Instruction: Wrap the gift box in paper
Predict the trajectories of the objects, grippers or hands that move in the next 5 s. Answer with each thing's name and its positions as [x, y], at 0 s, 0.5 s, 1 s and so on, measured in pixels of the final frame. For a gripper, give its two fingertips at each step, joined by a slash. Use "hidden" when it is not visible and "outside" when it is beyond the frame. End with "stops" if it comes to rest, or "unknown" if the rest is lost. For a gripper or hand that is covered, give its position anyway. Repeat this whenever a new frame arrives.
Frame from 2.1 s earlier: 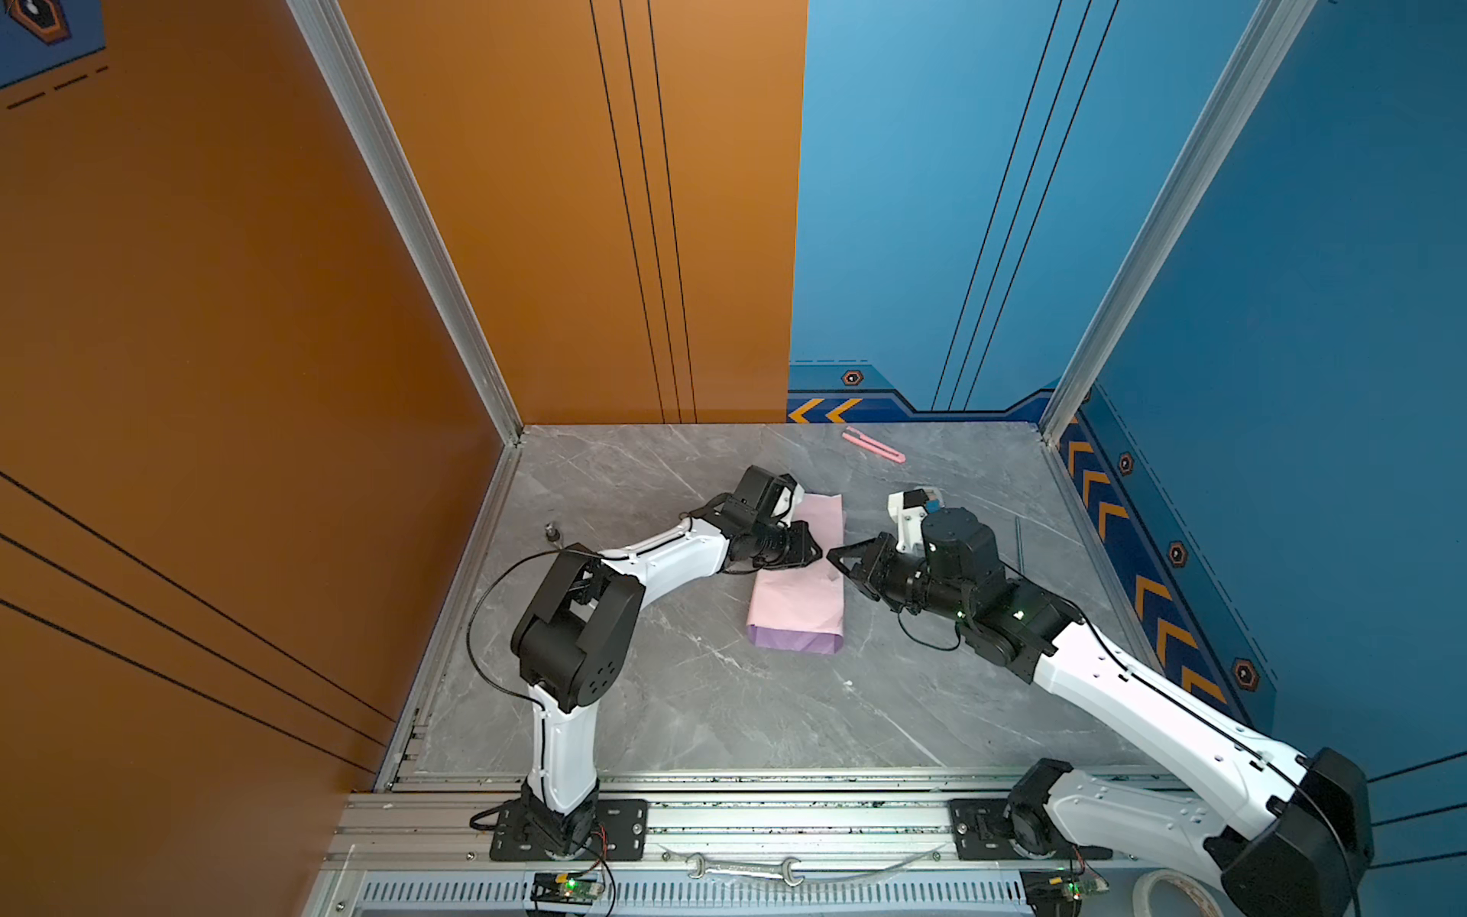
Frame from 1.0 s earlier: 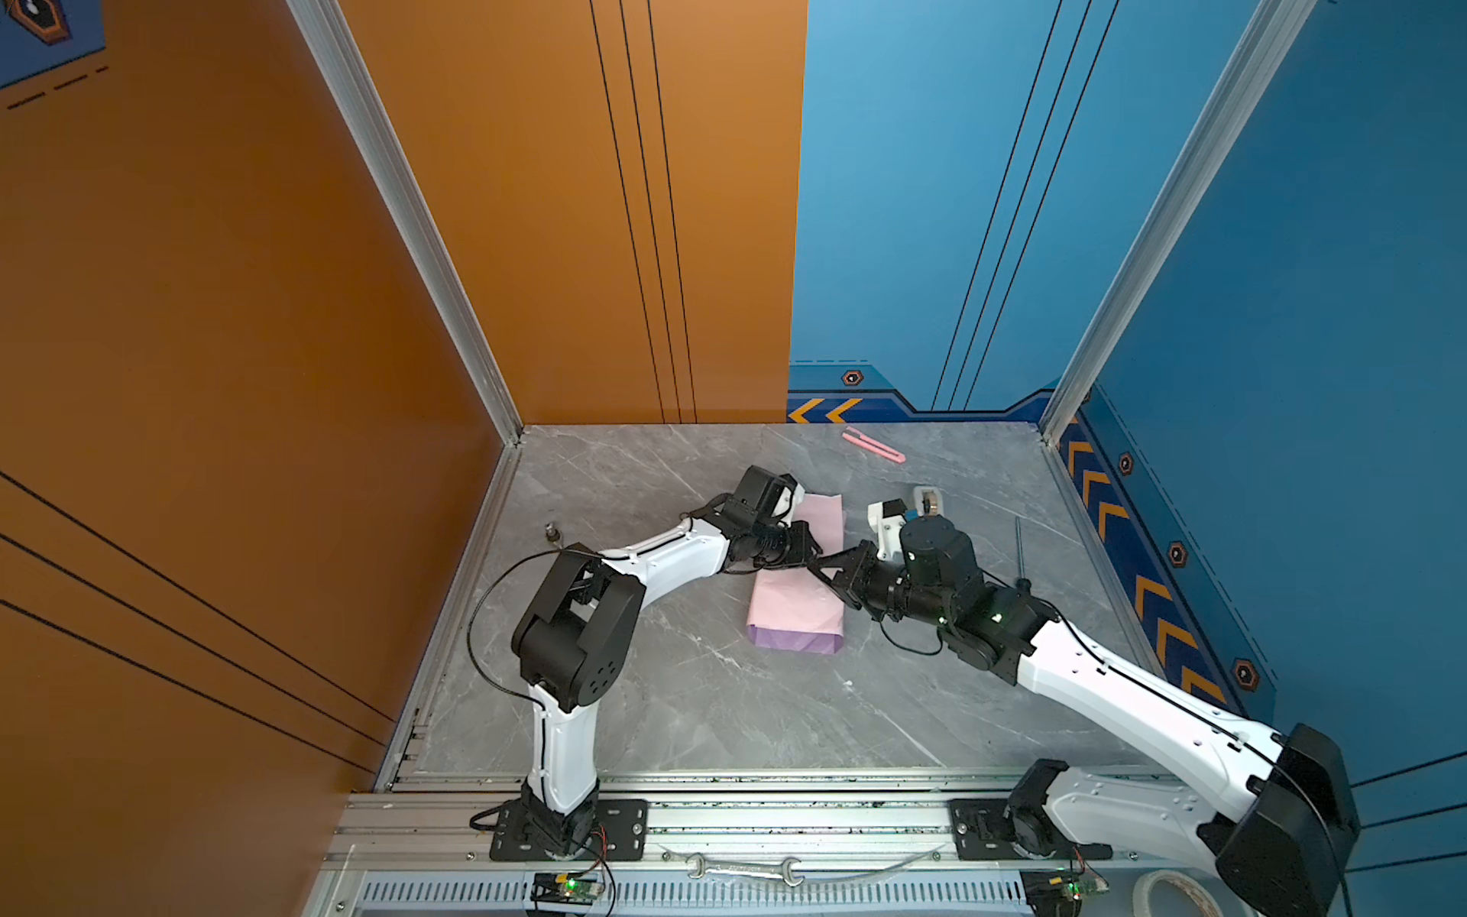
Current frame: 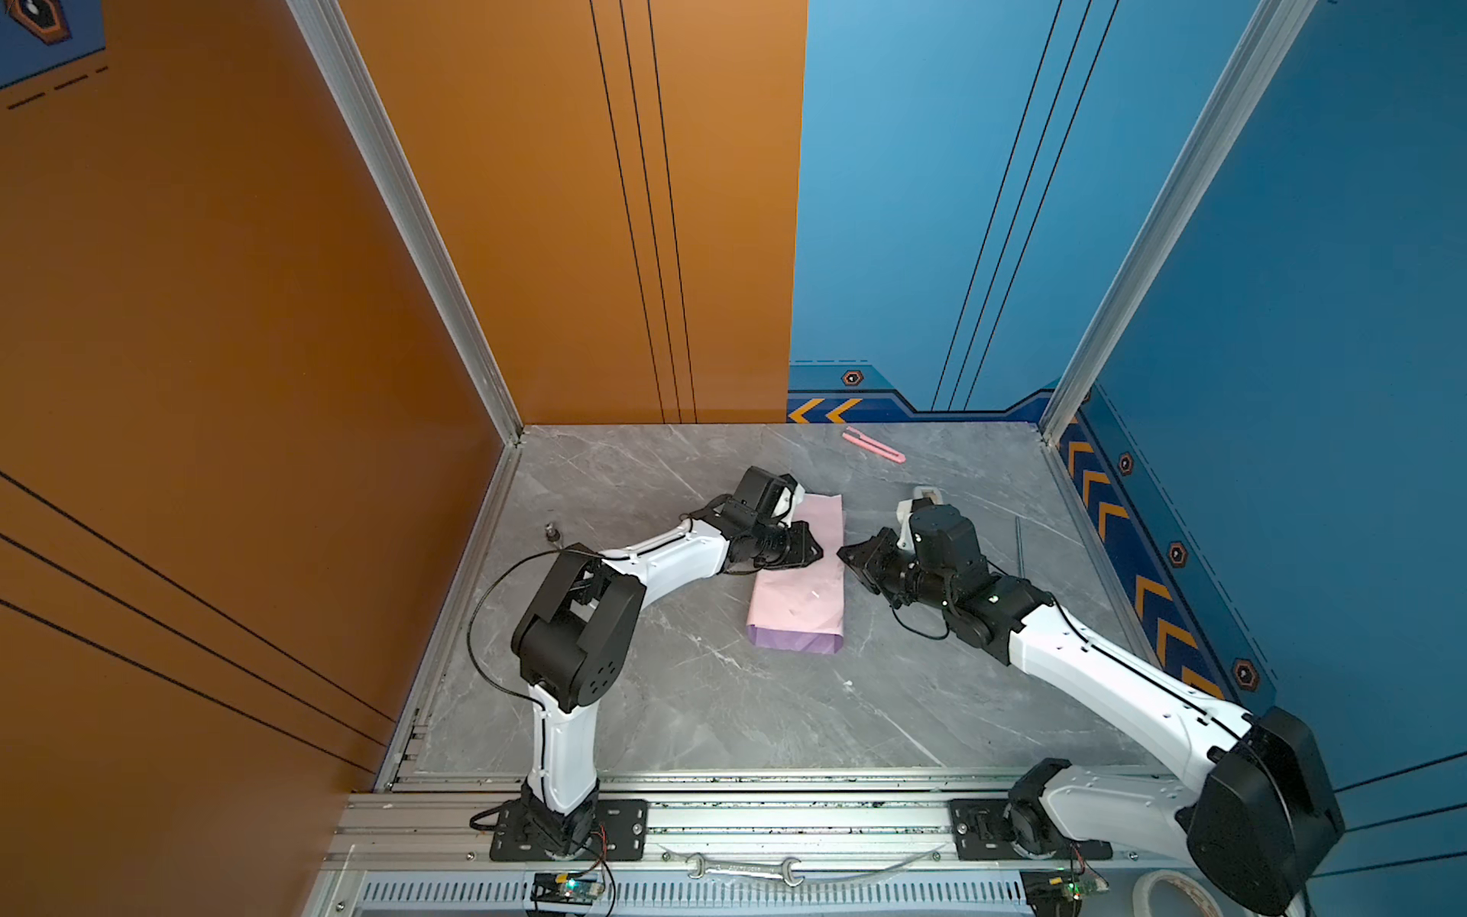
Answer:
robot's right gripper: [839, 552]/[840, 552] [846, 544]/[846, 544] [856, 549]/[856, 550] [858, 559]/[858, 559] [866, 548]/[866, 549] [869, 559]/[869, 560] [861, 557]/[862, 559] [876, 540]/[887, 555] [869, 555]/[885, 562] [839, 557]/[850, 560] [835, 569]/[850, 573]

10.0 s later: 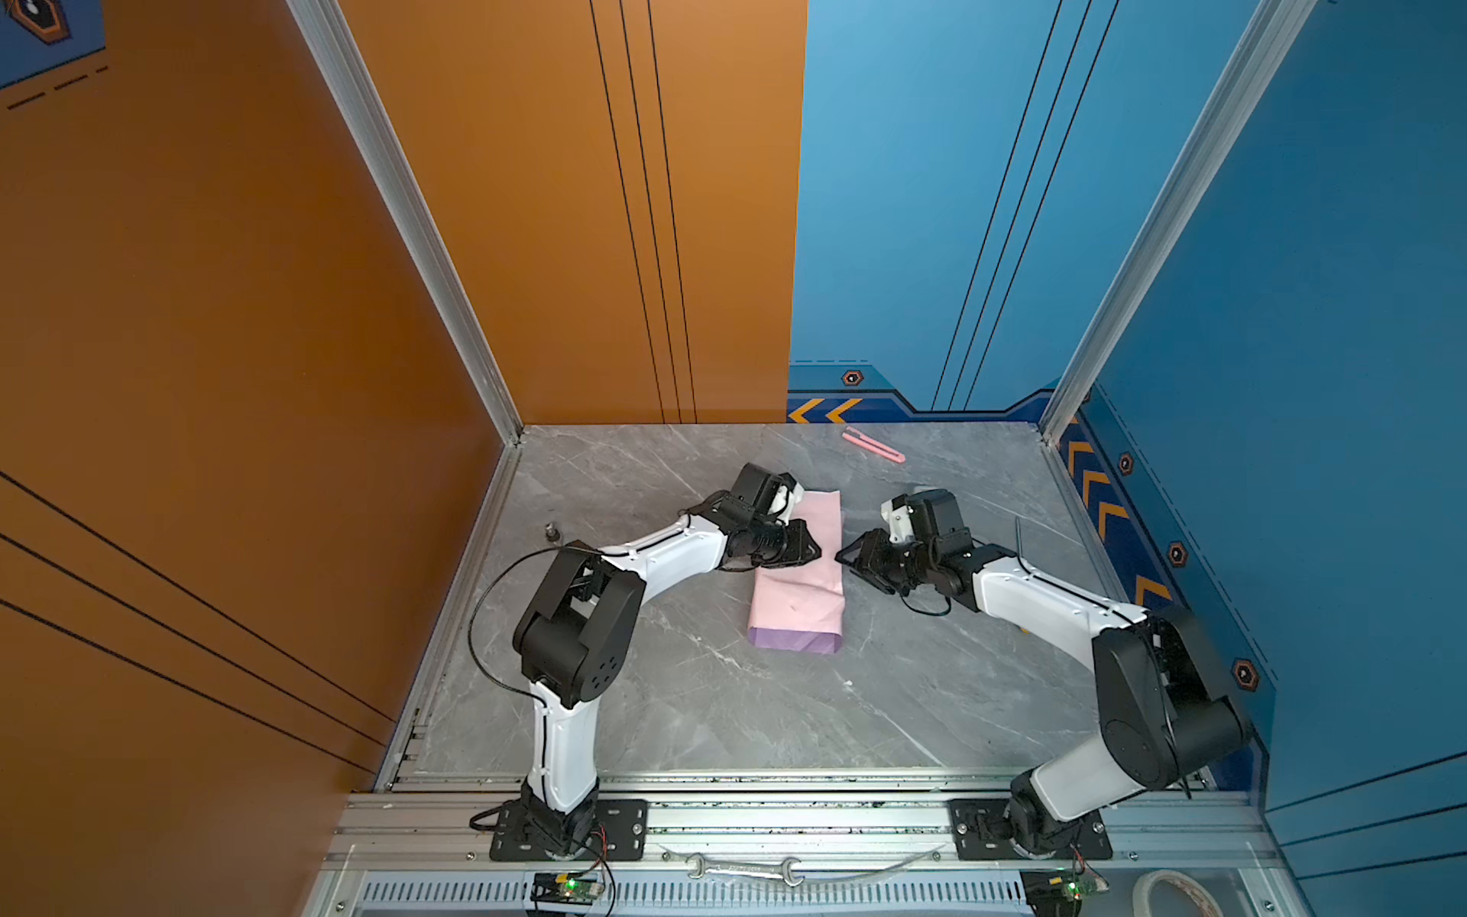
gift box in pink wrapping paper: [798, 571] [795, 571] [795, 571] [795, 567] [798, 555] [798, 557] [800, 557] [799, 555] [795, 545] stops
robot's left gripper: [811, 555]/[819, 553] [811, 555]/[819, 553] [788, 536]/[808, 533] [758, 563]/[771, 558] [760, 547]/[777, 542] [771, 516]/[801, 531] [800, 528]/[819, 565] [795, 536]/[807, 570] [796, 543]/[803, 563] stops
robot's right gripper: [837, 557]/[851, 568] [836, 571]/[837, 572] [847, 553]/[872, 567] [817, 561]/[837, 570] [817, 537]/[842, 549] [826, 581]/[852, 590] [832, 592]/[856, 600] [831, 589]/[853, 597] [842, 591]/[868, 598] [833, 578]/[857, 579] [830, 570]/[839, 570]

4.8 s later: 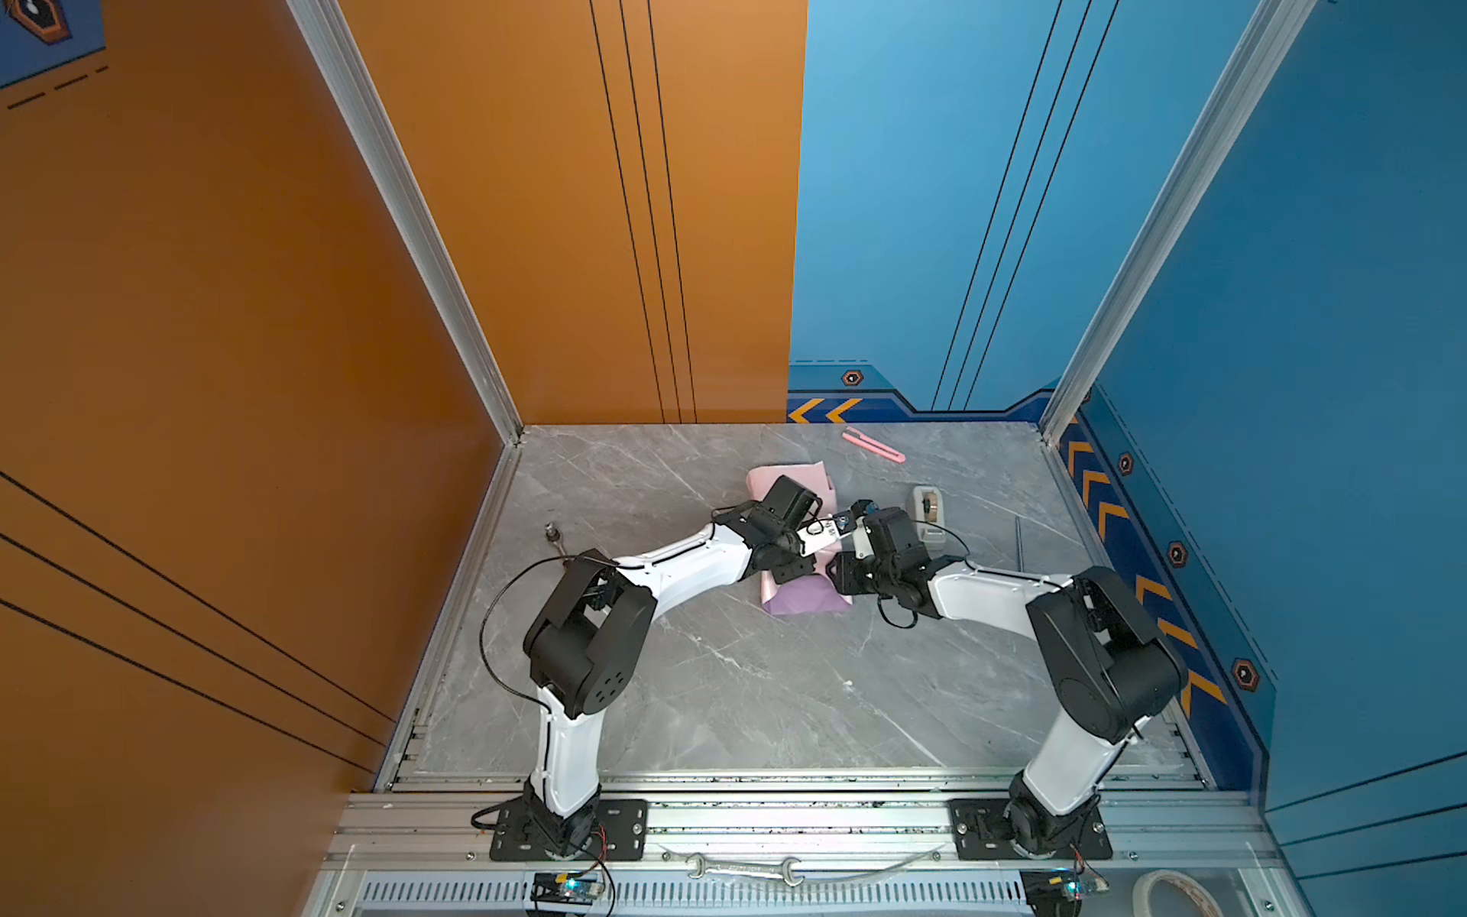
gift box in pink wrapping paper: [800, 541] [798, 536] [798, 536] [799, 543] [803, 563] stops
robot's left gripper: [802, 543]/[808, 559] [806, 540]/[815, 562] [784, 462]/[807, 480] [788, 491]/[808, 503] [788, 519]/[810, 536] [821, 537]/[838, 577] [817, 560]/[826, 589] [823, 560]/[828, 579] stops
robot's right gripper: [827, 569]/[844, 568] [834, 570]/[837, 570] [833, 569]/[836, 569] [830, 572]/[833, 572] [841, 599]/[843, 599] [844, 608]/[846, 608] [844, 608]/[846, 607] [849, 600]/[870, 598] [853, 605]/[862, 604] [852, 608]/[860, 608] [868, 602]/[884, 604]

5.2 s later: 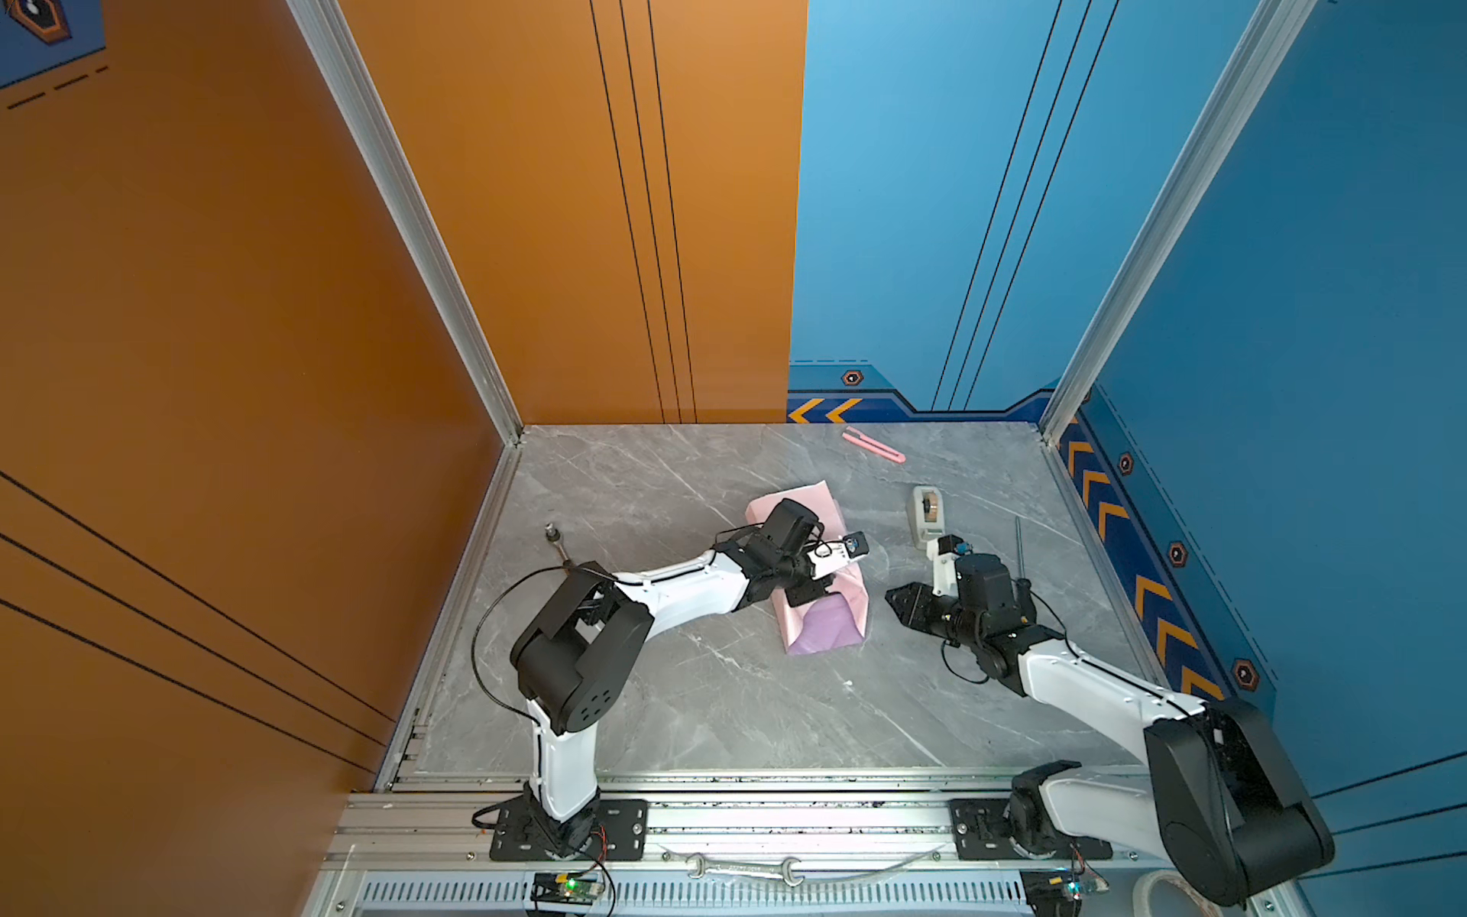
robot's right gripper: [886, 596]/[895, 598] [860, 595]/[864, 597] [841, 601]/[845, 602] [834, 605]/[849, 609] [859, 565]/[879, 574] [851, 578]/[865, 583] [848, 576]/[868, 582] [868, 596]/[885, 603] [859, 588]/[880, 600] [862, 589]/[883, 602] [847, 566]/[869, 579]

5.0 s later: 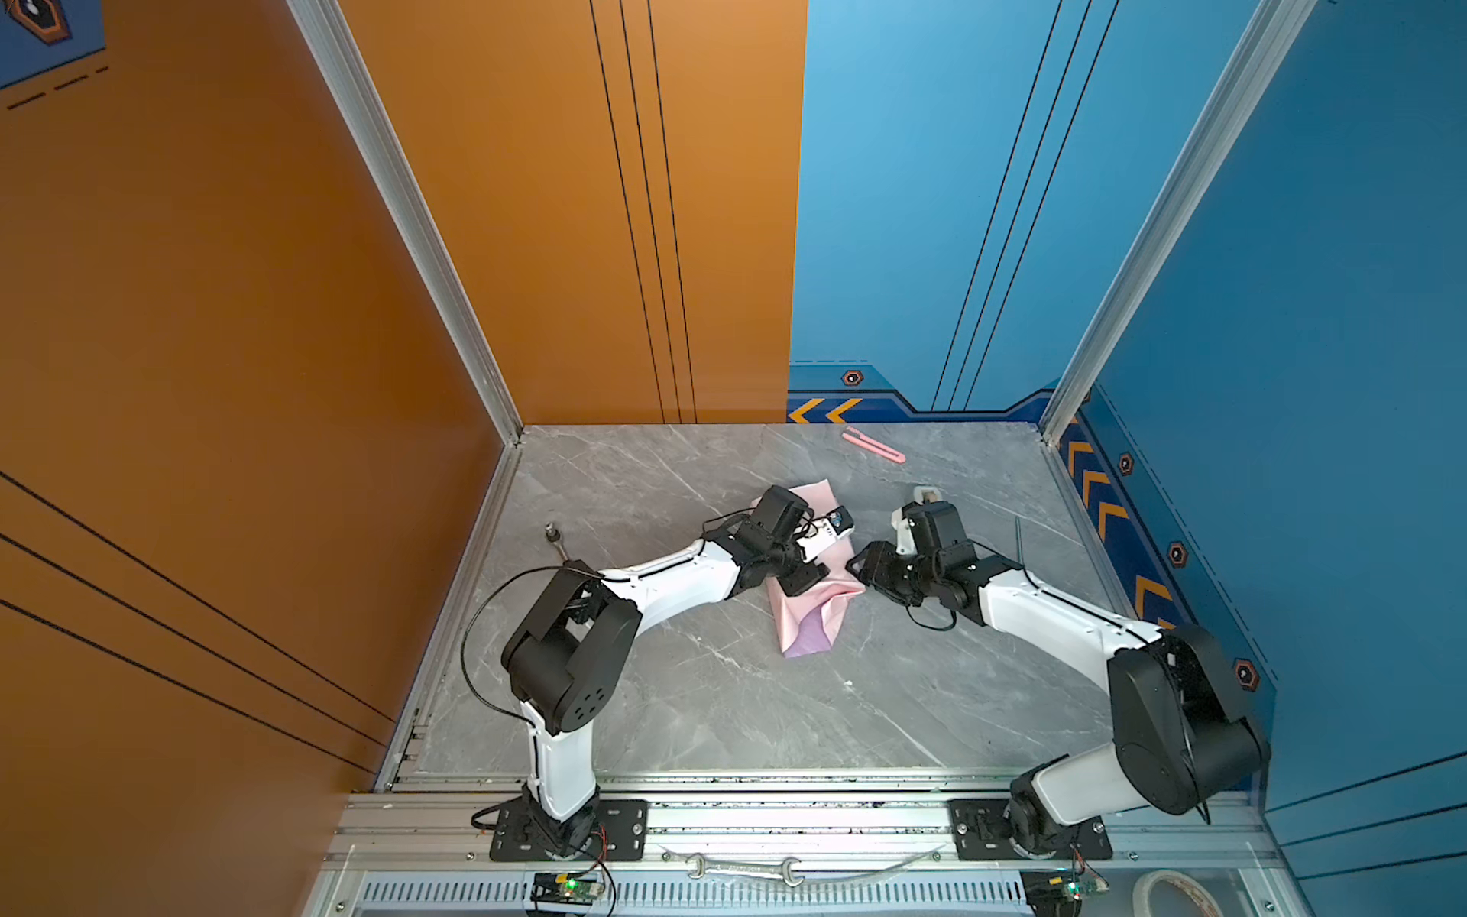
robot's right gripper: [847, 566]/[869, 579] [852, 578]/[874, 588] [852, 577]/[875, 587] [863, 578]/[882, 593] [854, 604]/[859, 609] [844, 598]/[848, 602] [829, 592]/[836, 597] [828, 601]/[842, 610] [864, 582]/[881, 598] [852, 572]/[869, 586] [852, 600]/[877, 614]

